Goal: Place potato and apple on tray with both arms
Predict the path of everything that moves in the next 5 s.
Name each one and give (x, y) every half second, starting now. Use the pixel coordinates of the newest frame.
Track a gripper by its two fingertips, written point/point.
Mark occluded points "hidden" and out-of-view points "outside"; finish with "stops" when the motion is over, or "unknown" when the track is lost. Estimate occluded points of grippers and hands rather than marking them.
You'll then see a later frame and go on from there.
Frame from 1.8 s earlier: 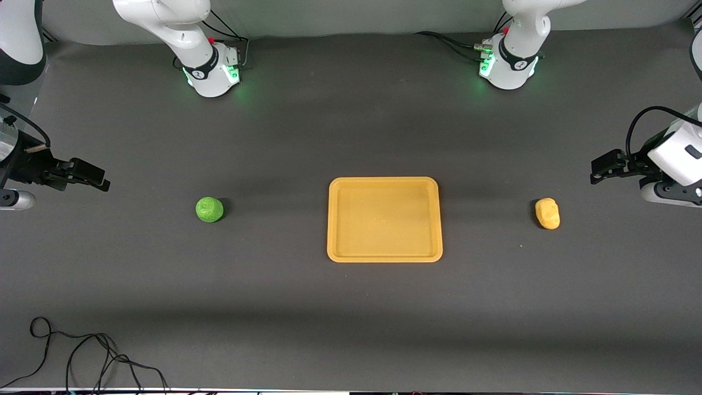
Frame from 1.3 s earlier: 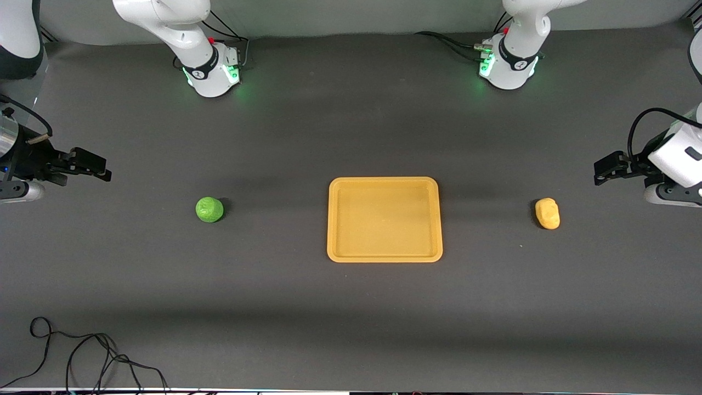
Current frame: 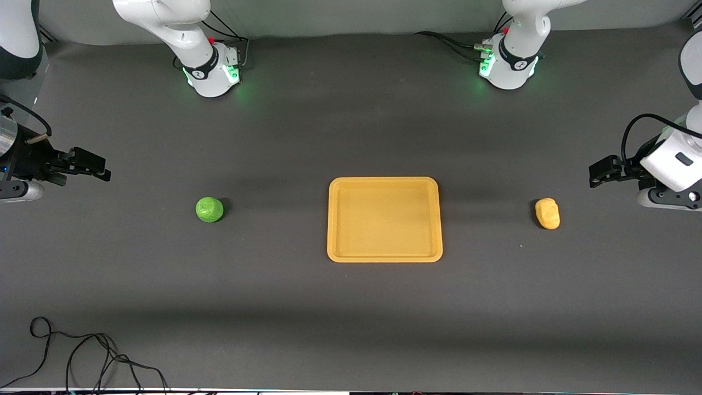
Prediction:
green apple: (209, 210) (209, 210) (209, 210) (209, 210) (209, 210) (209, 210) (209, 210) (209, 210) (203, 209) (227, 202) (250, 195)
yellow potato: (547, 213) (547, 213) (547, 213) (521, 214) (492, 215) (464, 216) (418, 207) (420, 215) (424, 219) stops
robot's left gripper: (593, 183)/(638, 186) (593, 184)/(637, 187) (563, 201)/(600, 204) (539, 205)/(568, 208) (535, 207)/(553, 210) (458, 210)/(476, 213) (413, 208)/(431, 210) (410, 213)/(438, 218) (433, 212)/(465, 215) (521, 212)/(560, 216) (596, 200)/(643, 205)
robot's right gripper: (68, 181)/(108, 177) (69, 182)/(109, 177) (97, 177)/(135, 171) (128, 153)/(163, 147) (132, 159)/(167, 154) (157, 190)/(188, 186) (189, 206)/(217, 204) (196, 213)/(222, 212) (196, 212)/(216, 211) (157, 202)/(182, 200) (204, 198)/(232, 196)

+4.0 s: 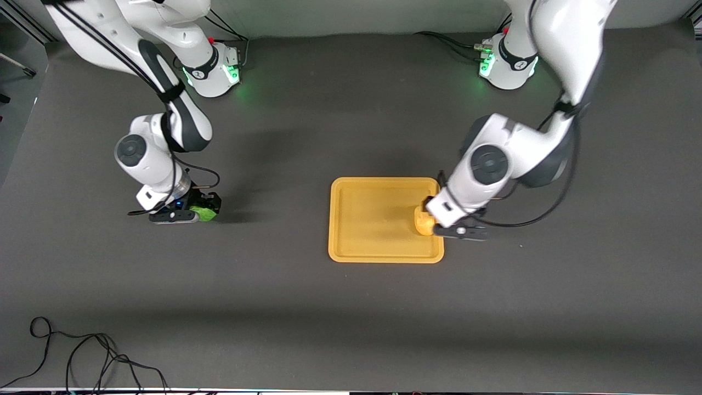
green apple: (203, 210) (226, 203) (249, 196) (324, 191) (375, 198) hidden hidden hidden (381, 216) stops
robot's left gripper: (432, 212)/(464, 215) (519, 213)/(558, 216) (595, 200)/(643, 205) (601, 189)/(645, 194) (606, 185)/(651, 190) (596, 183)/(639, 189) (592, 182)/(634, 188) (584, 182)/(626, 188) stops
robot's right gripper: (196, 212)/(217, 211) (158, 202)/(183, 201) (202, 199)/(230, 196) (321, 189)/(348, 191) (364, 200)/(387, 204) (374, 210)/(395, 213) (369, 218)/(390, 221) (365, 217)/(393, 221) (318, 201)/(354, 210) (208, 216)/(248, 219) (124, 203)/(163, 204)

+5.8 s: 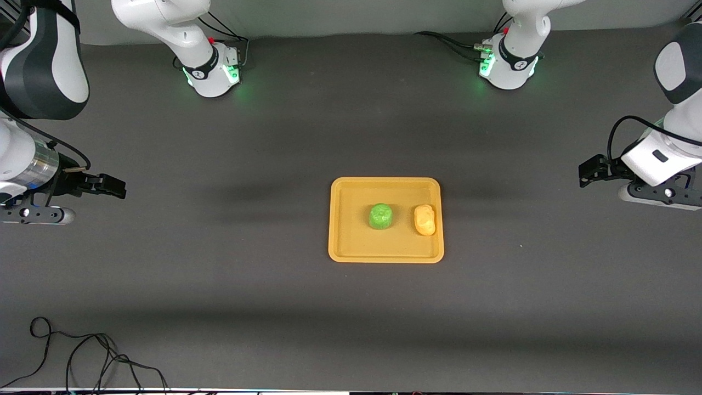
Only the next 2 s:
robot's right gripper: (83, 192)/(122, 194) (79, 193)/(118, 195) (73, 193)/(112, 194) (74, 182)/(113, 183) (77, 182)/(115, 183)

